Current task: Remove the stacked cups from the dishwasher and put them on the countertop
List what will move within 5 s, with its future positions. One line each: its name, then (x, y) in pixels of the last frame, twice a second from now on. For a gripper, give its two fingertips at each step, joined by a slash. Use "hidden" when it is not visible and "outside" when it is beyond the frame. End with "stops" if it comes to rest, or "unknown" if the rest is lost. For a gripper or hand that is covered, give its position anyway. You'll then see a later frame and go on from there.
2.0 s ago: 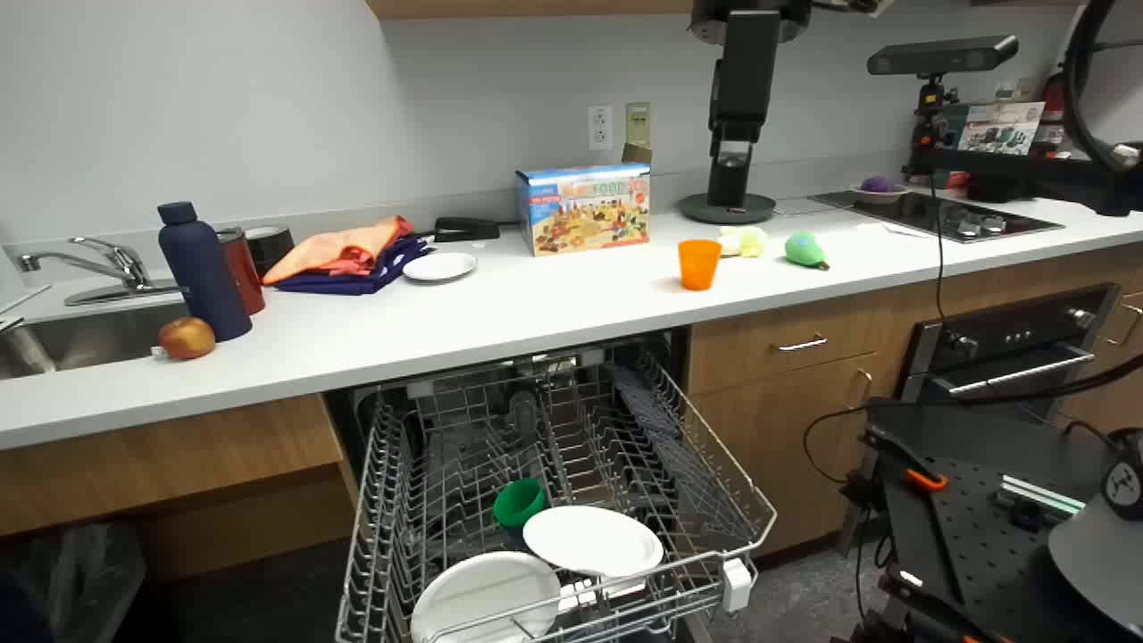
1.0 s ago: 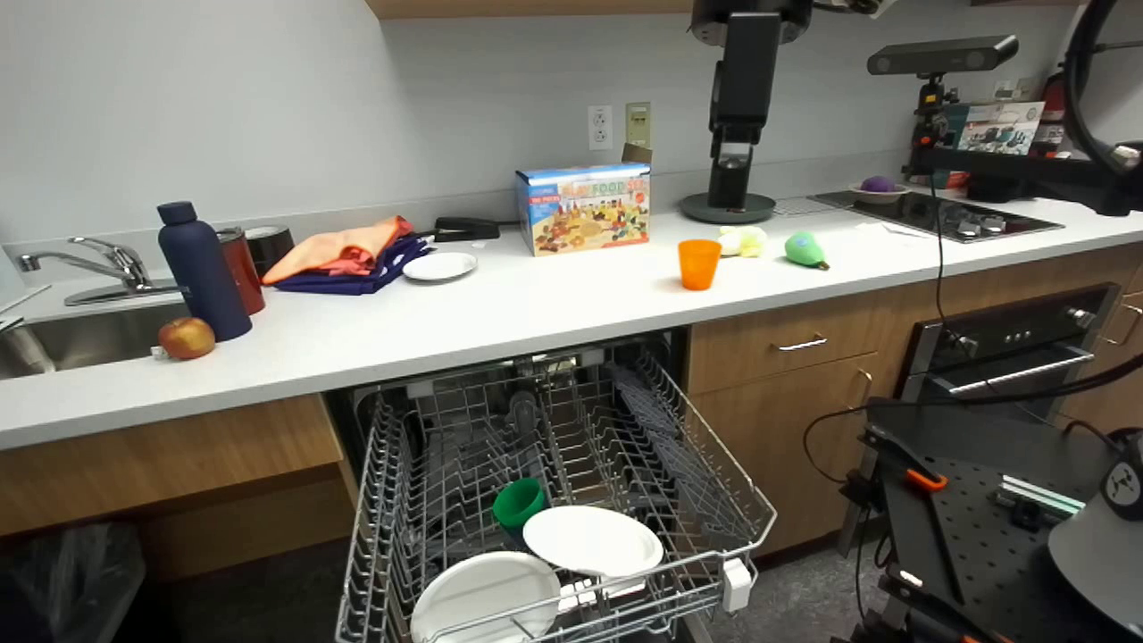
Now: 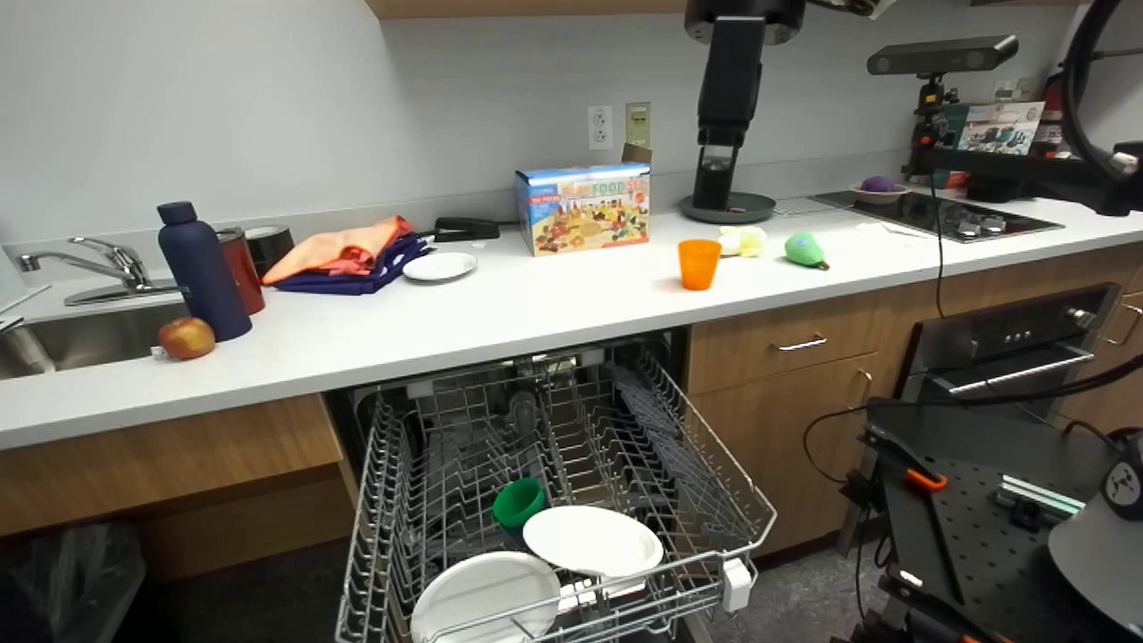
gripper: (711, 203)/(708, 208) (660, 227)/(639, 240) (609, 278)/(581, 300) (578, 315)/(551, 345) (574, 314)/(546, 344) (580, 339)/(542, 370) (571, 399)/(525, 434) (576, 428)/(527, 462) (569, 433)/(521, 468) (554, 444)/(507, 479) (555, 447)/(508, 482)

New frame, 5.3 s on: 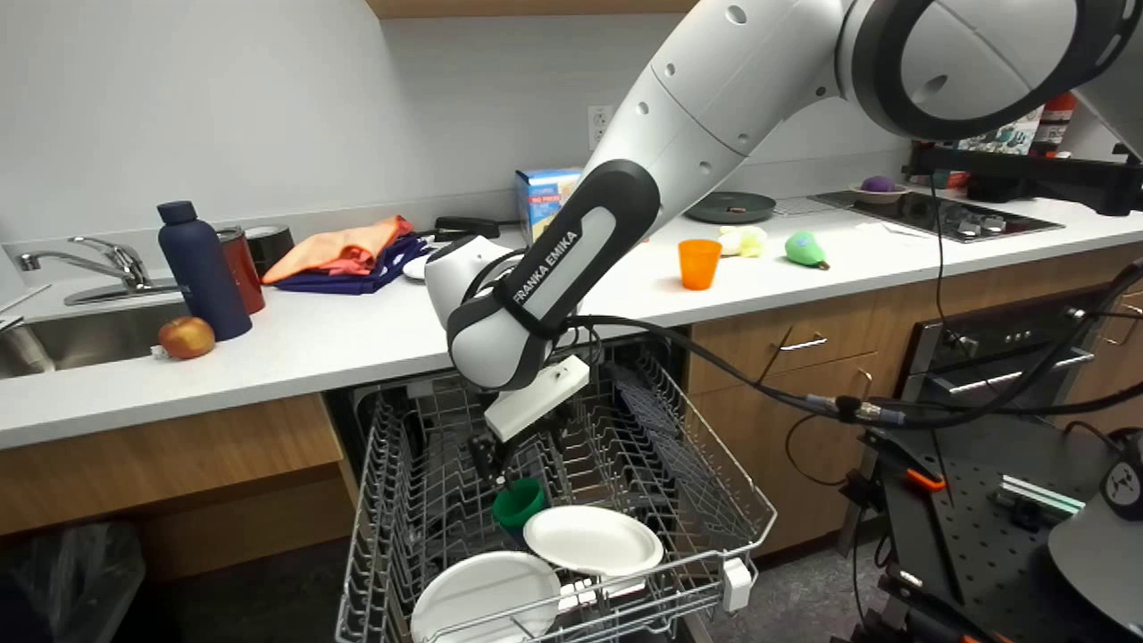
gripper: (560, 449)/(514, 485) (570, 452)/(526, 488) (581, 459)/(538, 496) (588, 460)/(545, 498) (584, 458)/(540, 495) (575, 457)/(531, 493) (555, 461)/(510, 495) (575, 474)/(533, 508) (568, 478)/(548, 495) (560, 478)/(553, 483) (534, 478)/(531, 480)

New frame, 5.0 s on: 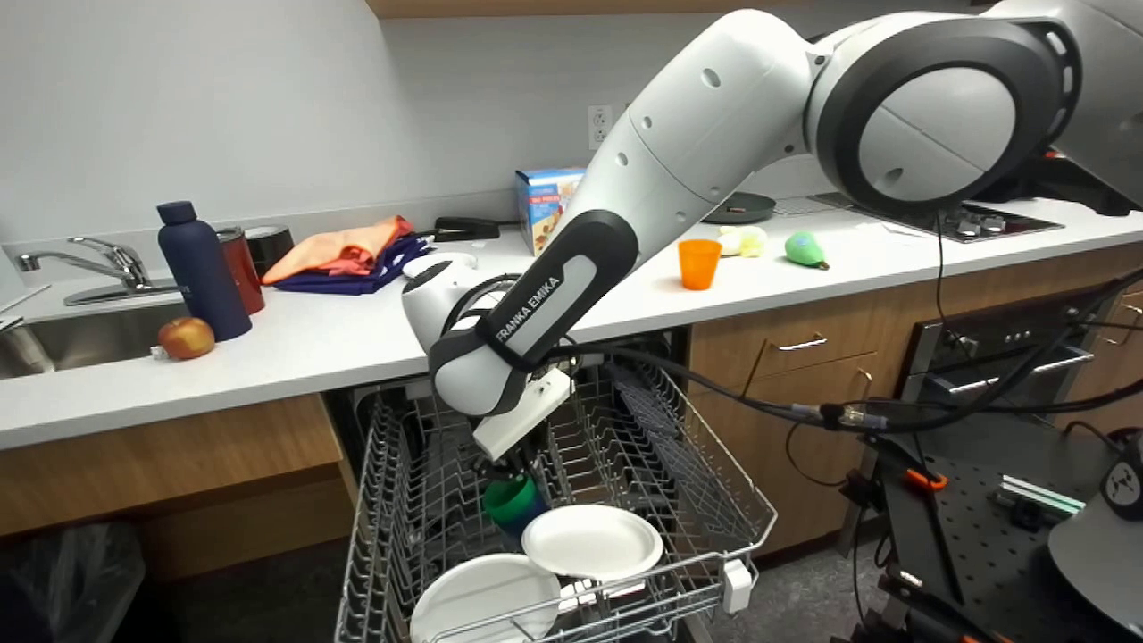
stacked green and blue cups: (518, 505) (502, 496) (471, 488) (459, 485) (462, 484) (467, 485) stops
gripper: (534, 478)/(531, 480) (516, 464)/(513, 466) (492, 449)/(489, 452) (467, 452)/(465, 455) (473, 449)/(472, 452) stops

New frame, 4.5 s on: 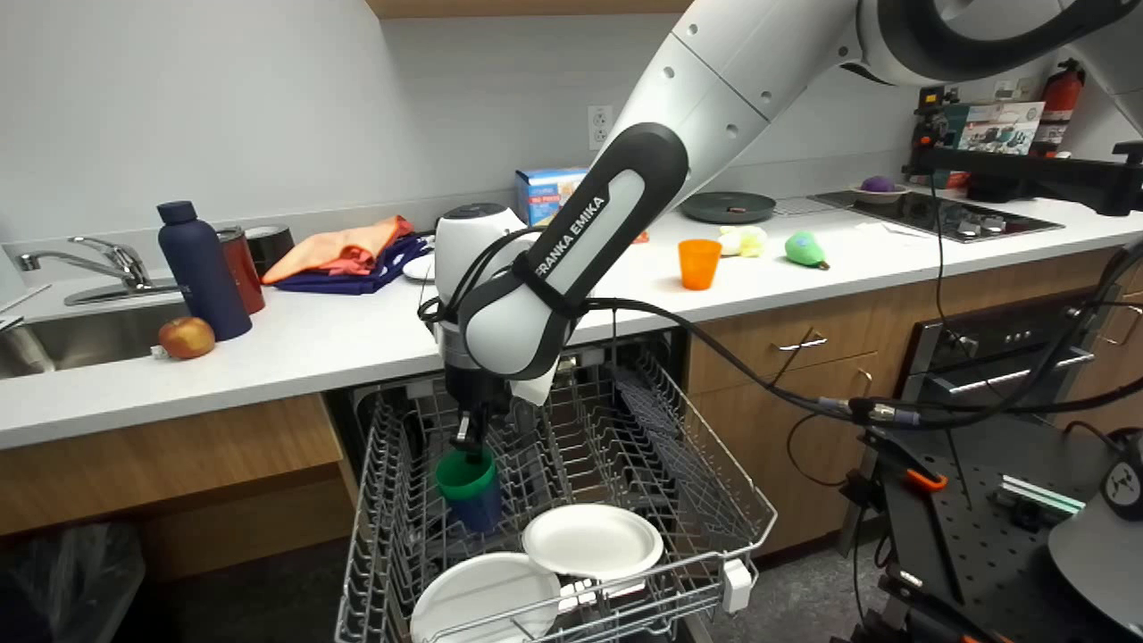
stacked green and blue cups: (470, 489) (470, 489) (470, 489) (470, 489) (470, 475) (493, 388) (463, 360) (428, 335) (395, 313) (387, 314) (380, 316)
gripper: (476, 455)/(475, 458) (476, 455)/(475, 458) (476, 455)/(475, 458) (476, 455)/(475, 458) (476, 441)/(475, 444) (495, 357)/(495, 360) (535, 236)/(534, 237) (477, 289)/(474, 291) (420, 295)/(416, 296) (439, 310)/(406, 322) (440, 297)/(388, 313)

